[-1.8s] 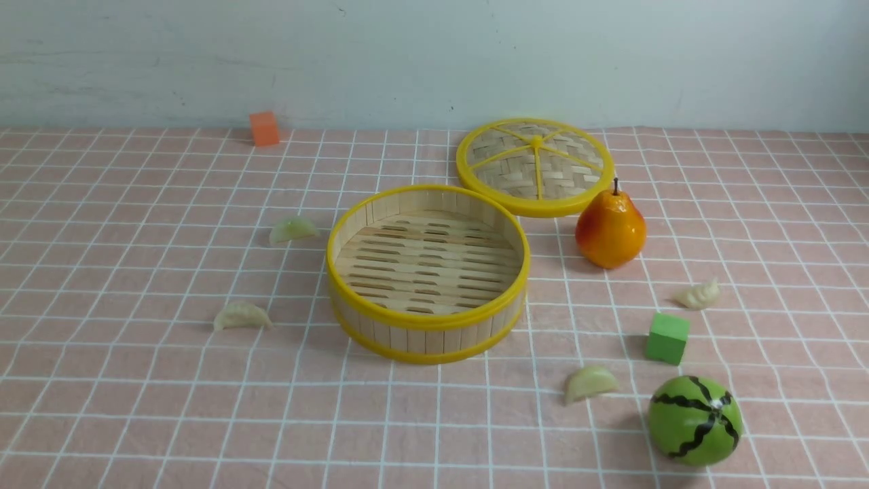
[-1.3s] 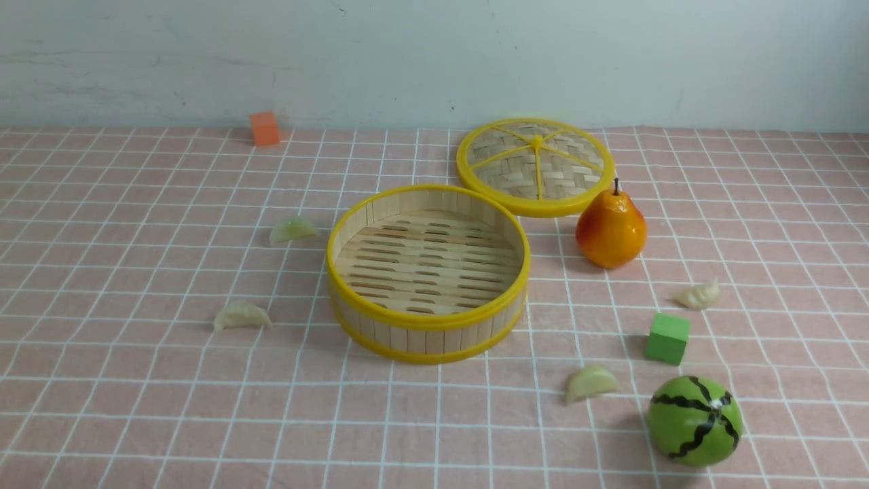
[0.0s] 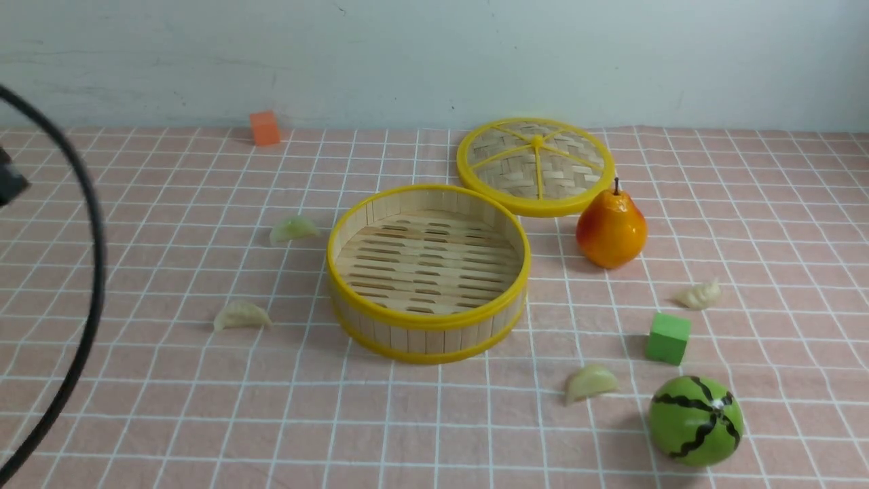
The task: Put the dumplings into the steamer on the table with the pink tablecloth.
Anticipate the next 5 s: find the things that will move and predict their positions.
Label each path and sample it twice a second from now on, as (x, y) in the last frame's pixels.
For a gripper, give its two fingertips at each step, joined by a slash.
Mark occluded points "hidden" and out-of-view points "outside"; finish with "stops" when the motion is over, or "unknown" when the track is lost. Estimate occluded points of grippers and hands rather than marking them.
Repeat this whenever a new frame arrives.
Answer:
pale green dumpling: (293, 230) (293, 230) (293, 230) hidden hidden (329, 210) (402, 249) (406, 249) stops
robot's left gripper: outside (201, 211)/(201, 211) (286, 189)/(290, 190) (287, 208)/(322, 224) (289, 231)/(305, 232) (359, 154)/(378, 152) (395, 239)/(430, 238) (298, 130)/(336, 130) (329, 267)/(333, 267) (266, 224)/(270, 224) (221, 302)/(273, 290)
robot's right gripper: outside (802, 344)/(804, 343) (735, 386)/(738, 386) (730, 379)/(734, 378) (727, 376)/(732, 374) (725, 373)/(732, 371) (725, 374)/(732, 372) (722, 374)/(729, 372) (719, 376)/(728, 374) (720, 383)/(731, 380) (716, 378)/(727, 375)

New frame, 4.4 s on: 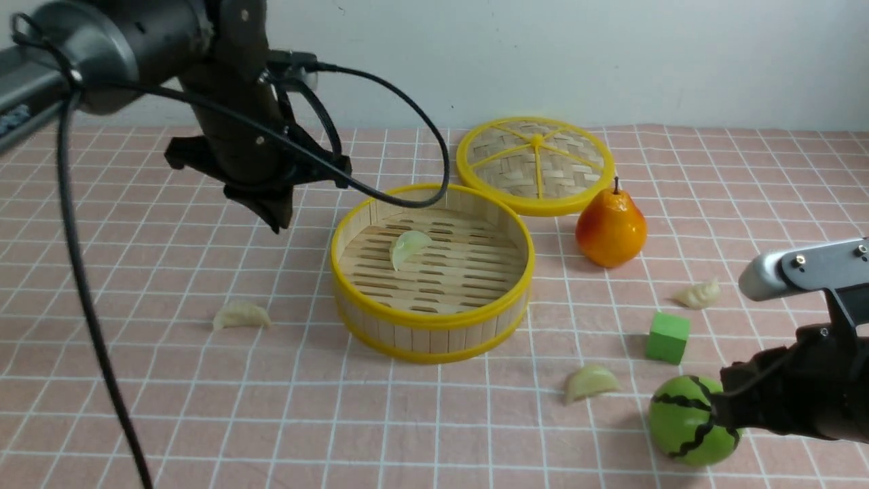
white dumpling: (242, 316) (242, 316) (242, 316) (262, 312) (261, 310) (259, 310) (318, 231) hidden (398, 292) (397, 293) (395, 300)
robot's left gripper: (290, 219)/(294, 220) (218, 295)/(259, 287) (225, 307)/(276, 293) (256, 279)/(295, 275) (250, 301)/(289, 292) (262, 306)/(275, 303) (323, 216)/(338, 215) (402, 293)/(415, 294) (385, 206)/(423, 208) (351, 225)/(385, 226) (343, 255)/(359, 254)
robot's right gripper: (721, 383)/(731, 381) (716, 378)/(727, 376) (715, 377)/(727, 374) (711, 376)/(725, 374) (710, 373)/(725, 371) (709, 372)/(724, 369) (697, 392)/(714, 389) stops

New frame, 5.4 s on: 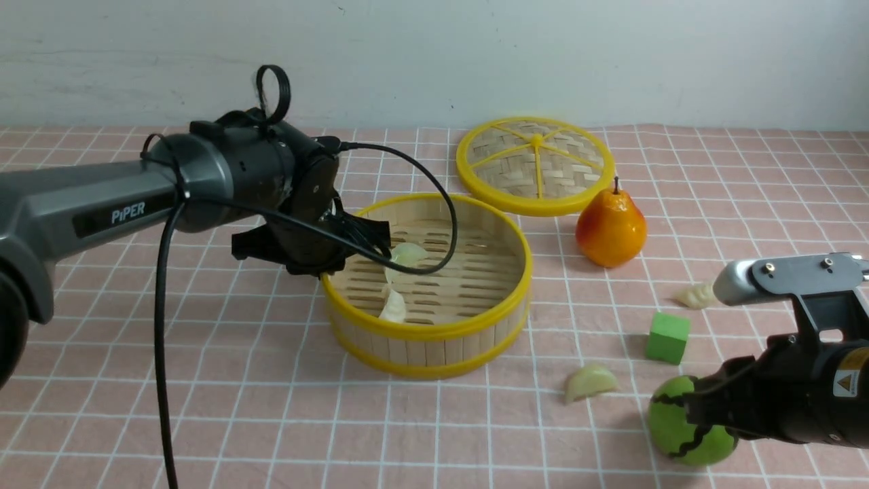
white dumpling: (698, 295) (698, 295) (698, 295) (698, 295) (698, 295) (700, 297) (595, 250) (472, 244) (444, 250) stops
pale green dumpling: (591, 383) (591, 383) (591, 383) (591, 383) (591, 383) (591, 383) (591, 383) (591, 383) (591, 383) (591, 383) (608, 388)
robot's left gripper: (334, 271)/(339, 270) (326, 276)/(342, 271) (285, 200)/(331, 191) (42, 30)/(42, 30) outside outside outside outside outside outside outside
robot's right gripper: (693, 396)/(712, 393) (692, 396)/(712, 393) (702, 415)/(722, 408) (643, 290)/(678, 276) (682, 250)/(732, 260) (681, 294)/(708, 300) (629, 219)/(649, 220) (443, 245)/(459, 241) (461, 230)/(504, 209) (563, 315)/(600, 283) (571, 406)/(589, 369)

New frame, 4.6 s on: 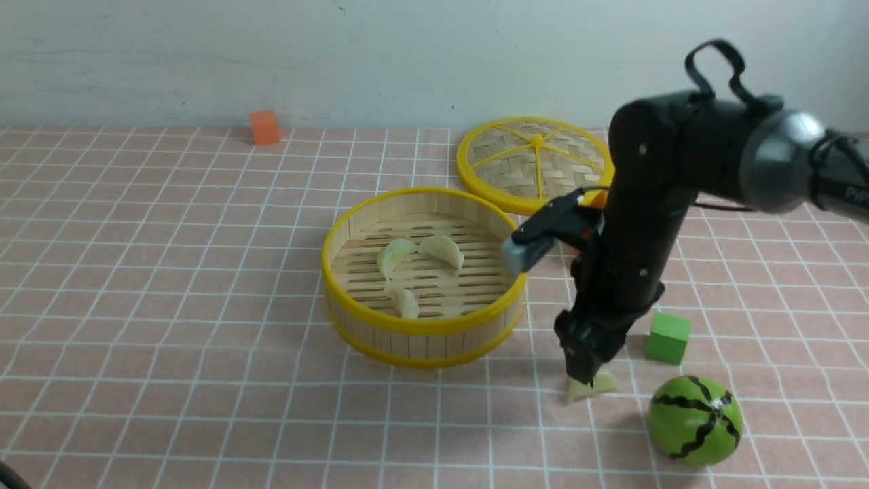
pale green dumpling: (591, 383) (612, 390) (548, 347) (483, 304) (457, 287) stops
robot's right gripper: (575, 372)/(606, 335) (576, 404)/(590, 373) (541, 286)/(548, 277) (436, 259)/(443, 250) (424, 280)/(436, 266) (450, 149)/(471, 132) outside (767, 265)/(769, 263) (738, 487)/(740, 484) outside outside

